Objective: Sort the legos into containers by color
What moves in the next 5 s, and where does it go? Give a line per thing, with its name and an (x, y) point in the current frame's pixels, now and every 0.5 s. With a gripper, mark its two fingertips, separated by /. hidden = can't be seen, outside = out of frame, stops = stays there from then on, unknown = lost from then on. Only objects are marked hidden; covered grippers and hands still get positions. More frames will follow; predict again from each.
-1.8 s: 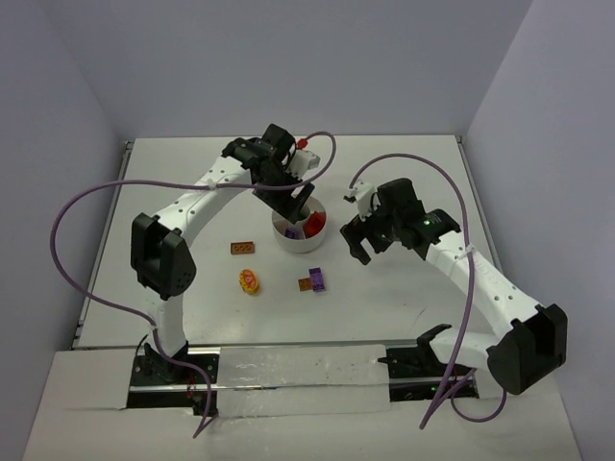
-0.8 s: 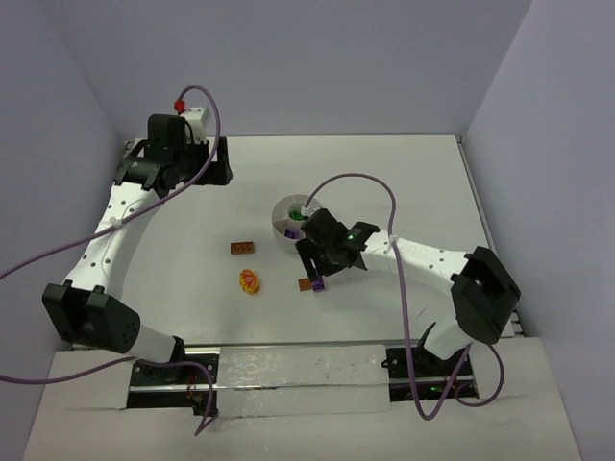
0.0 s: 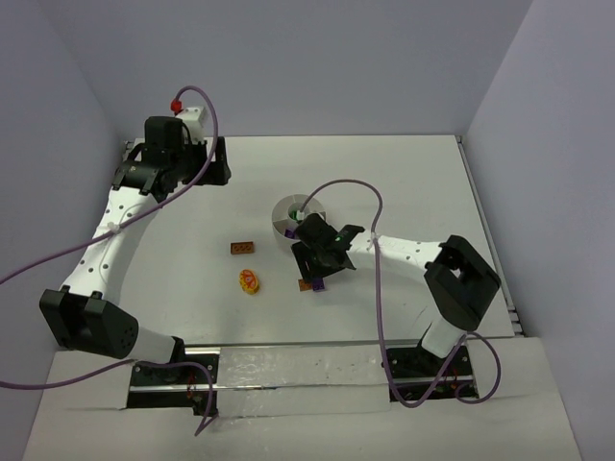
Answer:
purple lego brick: (317, 279) (317, 279) (318, 266) (319, 233) (314, 201) (306, 202) (303, 204) (299, 202) (297, 203) hidden hidden
small brown lego plate: (307, 284) (307, 284) (306, 270) (305, 235) (301, 201) (292, 201) (289, 204) (285, 200) (231, 182) (210, 173) (208, 166)
robot's left gripper: (198, 171)/(230, 173) (197, 173)/(229, 175) (199, 176)/(231, 179) (222, 197)/(246, 211) (256, 202)/(271, 205) (276, 201)/(287, 203) (285, 203)/(287, 203) (282, 199)/(284, 200) (227, 185)/(229, 185) (205, 176)/(207, 175) (202, 169)/(204, 168)
robot's right gripper: (305, 278)/(326, 270) (307, 280)/(324, 273) (312, 275)/(323, 271) (312, 236)/(323, 233) (308, 189)/(321, 186) (298, 195)/(311, 192) (294, 198)/(306, 194) (294, 196)/(307, 193) (288, 204)/(300, 197) (274, 219)/(283, 209) (268, 221)/(277, 211)

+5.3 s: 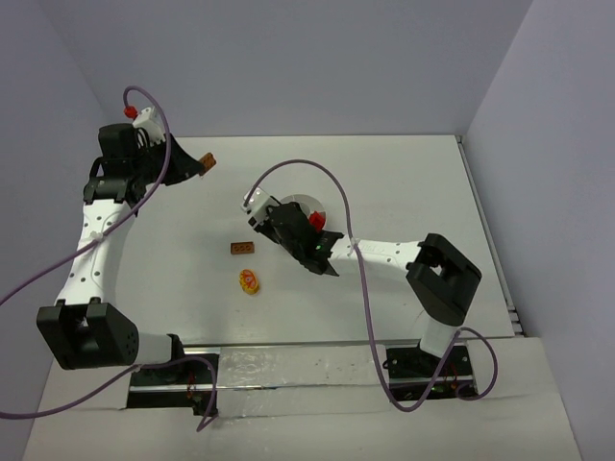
small brown lego plate: (206, 163) (206, 162) (205, 162) (204, 162) (204, 162) (216, 170) (235, 178) (274, 183) (281, 192) (281, 203) hidden
robot's left gripper: (201, 166)/(203, 166) (200, 165)/(202, 164) (199, 165)/(201, 164) (199, 165)/(201, 164) (198, 165)/(200, 164) (199, 168)/(201, 167) (234, 178)/(236, 179) (269, 184)/(271, 185) (276, 195)/(277, 197) (279, 201)/(280, 203) (278, 191)/(288, 204)
robot's right gripper: (265, 218)/(273, 209) (269, 214)/(278, 205) (270, 213)/(279, 205) (271, 215)/(280, 207) (265, 219)/(285, 204) (265, 214)/(290, 196) (290, 169)/(322, 154) (333, 189)/(363, 178) (337, 195)/(366, 185) stops

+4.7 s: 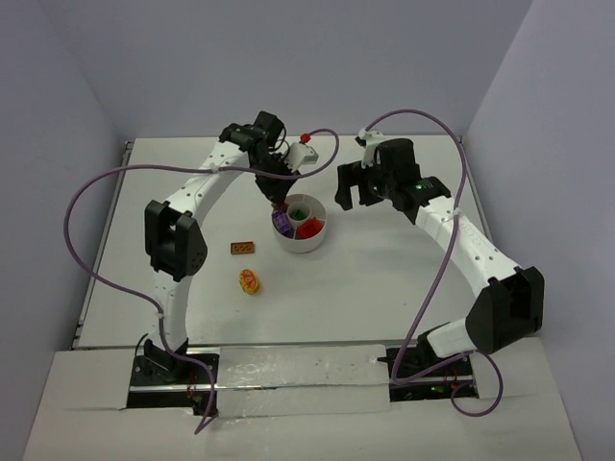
long brown lego plate: (242, 248) (242, 248) (242, 248) (242, 248) (242, 248) (242, 248) (242, 248) (240, 248) hidden (252, 184) (274, 181)
robot's left gripper: (279, 199)/(283, 205) (265, 181)/(275, 193) (231, 246)/(237, 258) (243, 237)/(247, 249) (247, 242)/(250, 255) (249, 246)/(250, 252) (245, 246)/(247, 255) (244, 247)/(245, 252) (241, 230)/(243, 234) (255, 180)/(257, 183) (278, 176)/(278, 178)
robot's right gripper: (336, 198)/(365, 189) (336, 198)/(364, 189) (338, 201)/(367, 193) (341, 205)/(370, 196) (340, 206)/(369, 197) (341, 208)/(370, 199) (341, 209)/(370, 201) stops

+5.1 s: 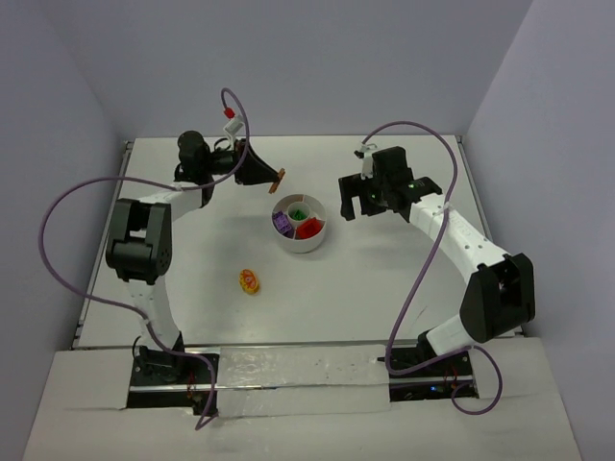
long brown lego plate: (277, 181) (280, 189) (283, 191) (289, 196) (291, 201) (290, 202) hidden (289, 203) (289, 203) (289, 203) hidden
robot's left gripper: (279, 176)/(279, 178) (282, 185)/(281, 184) (285, 187)/(285, 187) (291, 190)/(290, 191) (291, 197)/(291, 197) (286, 181)/(287, 183) (207, 152)/(217, 157) (150, 180)/(172, 179) (150, 185)/(173, 182) (151, 187)/(174, 184) (155, 184)/(179, 182)
robot's right gripper: (342, 213)/(371, 205) (344, 212)/(373, 204) (344, 212)/(373, 204) (345, 212)/(374, 204) (345, 211)/(374, 204) (344, 212)/(373, 204) (286, 248)/(308, 221) (234, 287)/(256, 261) (239, 286)/(261, 267) (243, 285)/(255, 275) (270, 182)/(285, 175)

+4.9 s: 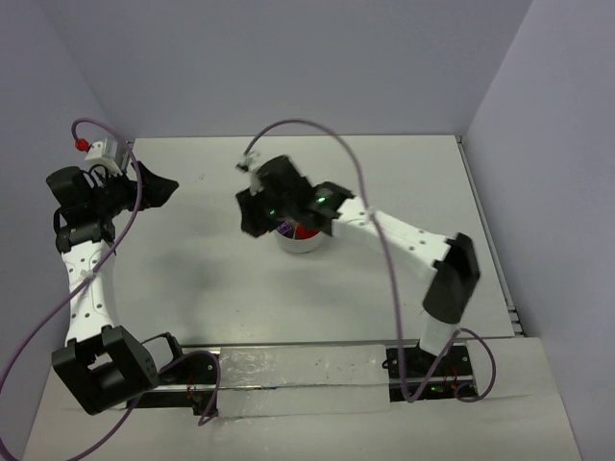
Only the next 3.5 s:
yellow-orange oval lego: hidden (326, 178) (323, 189) (318, 198) (318, 203) (318, 204) (317, 210) (316, 211)
robot's left gripper: (153, 184)/(177, 182) (166, 178)/(189, 179) (169, 177)/(191, 177) (170, 176)/(192, 177) (171, 175)/(194, 176) (171, 175)/(194, 175) (171, 173)/(195, 175) (181, 174)/(208, 178)
robot's right gripper: (244, 227)/(257, 218) (316, 172)/(331, 171) (311, 184)/(325, 185) (309, 194)/(323, 193) (303, 200)/(323, 199) (300, 202)/(323, 201) (295, 199)/(316, 197) (312, 182)/(338, 178)

